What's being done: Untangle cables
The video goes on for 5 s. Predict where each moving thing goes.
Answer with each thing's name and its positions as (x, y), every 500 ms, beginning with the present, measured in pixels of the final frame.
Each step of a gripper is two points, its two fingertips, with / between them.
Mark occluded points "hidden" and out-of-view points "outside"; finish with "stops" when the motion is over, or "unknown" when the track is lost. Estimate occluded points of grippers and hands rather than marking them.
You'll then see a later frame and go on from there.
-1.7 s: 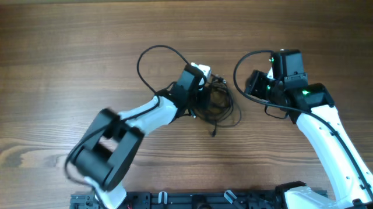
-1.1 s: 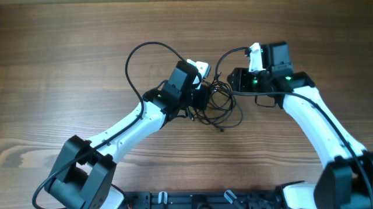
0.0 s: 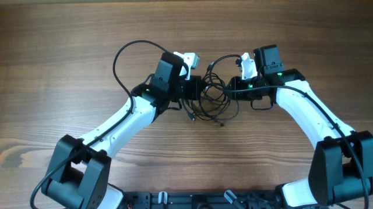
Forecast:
thick black USB cable: (209, 103) (208, 104) (206, 105) (202, 104) (199, 95) (176, 83) (160, 77) (182, 83) (186, 88) (188, 92) (184, 93)
thin black cable: (213, 98) (213, 98) (211, 100) (209, 99) (206, 92) (183, 79) (169, 73) (189, 80) (192, 84) (194, 89) (192, 88)
thin black cable: (206, 99) (206, 99) (203, 101) (198, 101) (192, 96) (170, 82) (158, 75) (178, 81) (181, 84) (184, 87) (180, 89)
robot's left gripper: (205, 84)/(205, 84) (205, 87)/(205, 87) (198, 93)/(198, 93) (177, 93)/(178, 93) (166, 84)/(166, 84) (156, 69)/(156, 69) (136, 60)/(137, 60) (165, 64)/(165, 64) (176, 69)/(177, 69) (177, 69)/(177, 69) (164, 78)/(164, 78)
robot's right gripper: (225, 91)/(231, 92) (224, 90)/(226, 90) (225, 90)/(226, 90) (240, 91)/(241, 91) (248, 93)/(249, 93) (247, 89)/(248, 90) (246, 72)/(251, 74) (208, 81)/(215, 81) (199, 72)/(209, 75) (201, 75)/(202, 75) (204, 77)/(204, 77)

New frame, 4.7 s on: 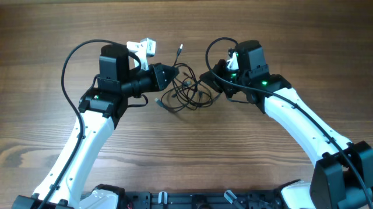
thick black USB cable: (186, 93) (182, 93) (180, 89) (180, 93) (183, 91) (185, 90) (185, 91) (182, 92) (179, 91) (183, 89) (186, 91)
thin black cable: (192, 89) (191, 87) (195, 81) (194, 90) (195, 92) (197, 92) (198, 94) (213, 92) (226, 89) (226, 89) (222, 88)
thin black cable: (183, 88) (178, 89) (173, 85) (163, 88) (168, 87) (174, 85) (173, 86) (163, 88) (151, 87) (160, 84) (169, 88)
robot's left gripper: (177, 70)/(177, 70) (156, 82)/(157, 81) (149, 82)/(149, 81) (139, 77)/(139, 77) (156, 65)/(156, 65) (162, 66)/(162, 66) (162, 67)/(162, 67) (149, 78)/(149, 78) (124, 75)/(124, 75) (140, 68)/(140, 67) (154, 72)/(154, 72)
robot's right gripper: (202, 77)/(202, 77) (207, 75)/(207, 75) (229, 69)/(229, 70) (244, 70)/(246, 73) (237, 79)/(246, 83) (204, 94)/(213, 91) (204, 100)/(205, 100) (239, 93)/(240, 93) (274, 91)/(274, 91) (243, 68)/(254, 72) (217, 80)/(229, 81)

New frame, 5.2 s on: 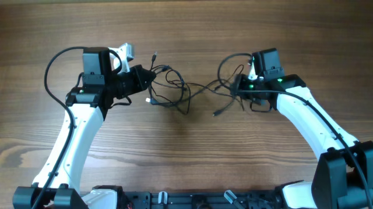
thin black cable: (220, 87) (223, 88) (224, 89) (223, 92) (224, 94) (224, 94) (224, 95) (224, 96) (223, 96) (223, 96) (220, 100)
thin black cable: (173, 89) (174, 90) (175, 90) (179, 87) (181, 85) (180, 87) (175, 81) (174, 81) (174, 81) (176, 78) (170, 91)
robot's left gripper: (154, 75)/(154, 75) (157, 76)/(157, 76) (157, 76)/(157, 76) (174, 72)/(175, 72) (177, 69)/(177, 69) (177, 71)/(178, 71) (176, 73)/(176, 73) (152, 84)/(166, 81) (163, 81)/(174, 80) (171, 81)/(171, 81) (174, 63)/(174, 63)
robot's right gripper: (232, 88)/(245, 93) (249, 93)/(264, 102) (229, 77)/(245, 78) (194, 89)/(206, 82) (194, 81)/(205, 76) (208, 74)/(208, 74) (198, 88)/(209, 85) (199, 86)/(212, 83) (199, 86)/(212, 83) (198, 85)/(213, 82) (193, 82)/(210, 79)

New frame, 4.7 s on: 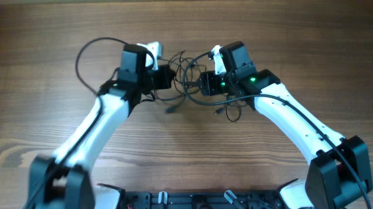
thick black USB cable: (192, 90) (191, 94) (190, 92) (185, 90) (175, 90) (172, 94) (175, 98) (175, 98) (174, 98) (175, 98) (177, 92)
thin black cable: (223, 96) (219, 102) (219, 102) (219, 102) (217, 102) (215, 102) (214, 103) (214, 103) (214, 104) (216, 104) (224, 90)
thin black cable: (176, 77) (168, 96) (172, 98) (167, 86) (150, 74) (146, 72) (153, 75) (153, 75) (153, 75) (154, 78) (140, 66)
robot's left gripper: (175, 71)/(175, 71) (174, 63)/(174, 63) (174, 62)/(174, 62) (158, 39)/(158, 39) (101, 27)/(101, 27) (122, 40)/(122, 40) (122, 36)/(122, 36) (122, 37)/(122, 37) (123, 37)/(123, 37) (124, 41)/(124, 41) (98, 43)/(98, 43)
robot's right gripper: (197, 82)/(213, 79) (188, 84)/(203, 81) (181, 88)/(190, 87) (193, 86)/(193, 86) (212, 85)/(214, 85) (176, 92)/(186, 89) (182, 96)/(191, 93) (186, 89)/(197, 86) (186, 90)/(197, 87) (193, 89)/(193, 89) (240, 61)/(241, 61)

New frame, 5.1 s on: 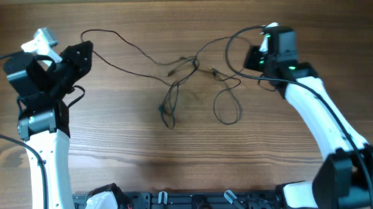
thick black USB cable: (178, 90) (187, 79) (199, 83) stops
thin black cable: (226, 84) (246, 80) (261, 80) (242, 79) (225, 83) (223, 85) (223, 85) (221, 85) (223, 81) (229, 75) (237, 72)
thin black cable: (135, 62) (108, 63) (132, 73) (159, 92) (174, 106) (179, 108) stops
robot's left gripper: (90, 44)/(90, 44) (55, 46)/(55, 46) (93, 43)/(93, 43) (152, 64)/(153, 64) (175, 78)/(181, 77) (175, 88)/(181, 86) (171, 90)/(177, 88) stops
robot's right gripper: (253, 53)/(253, 53) (291, 59)/(291, 60) (283, 60)/(283, 60) (246, 49)/(247, 49) (233, 31)/(233, 31) (246, 68)/(254, 72) (234, 86)/(248, 94) (216, 83)/(228, 94) (214, 84)/(216, 86) (222, 75)/(222, 75) (277, 32)/(277, 32)

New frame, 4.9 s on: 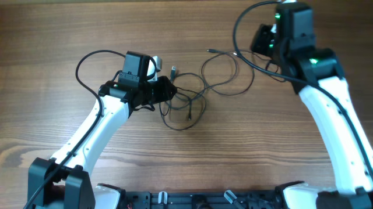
thin black cable: (234, 72) (248, 72) (277, 83) (274, 89) (270, 91) (270, 91) (270, 91) (270, 91) (270, 91) (270, 91) (246, 71)
robot's left gripper: (170, 92)/(176, 90) (170, 92)/(176, 90) (170, 91)/(176, 89) (167, 89)/(177, 87) (168, 90)/(176, 88) (168, 91)/(176, 88) (161, 92)/(169, 90) (134, 91)/(143, 86) stops
robot's right gripper: (266, 33)/(266, 33) (327, 41)/(327, 41) (369, 64)/(369, 64) (335, 55)/(349, 66) (264, 64)/(282, 61) (237, 93)/(252, 87) (233, 97)/(249, 91) (232, 95)/(248, 89) (231, 98)/(244, 93) (237, 95)/(237, 95) (240, 39)/(240, 39)

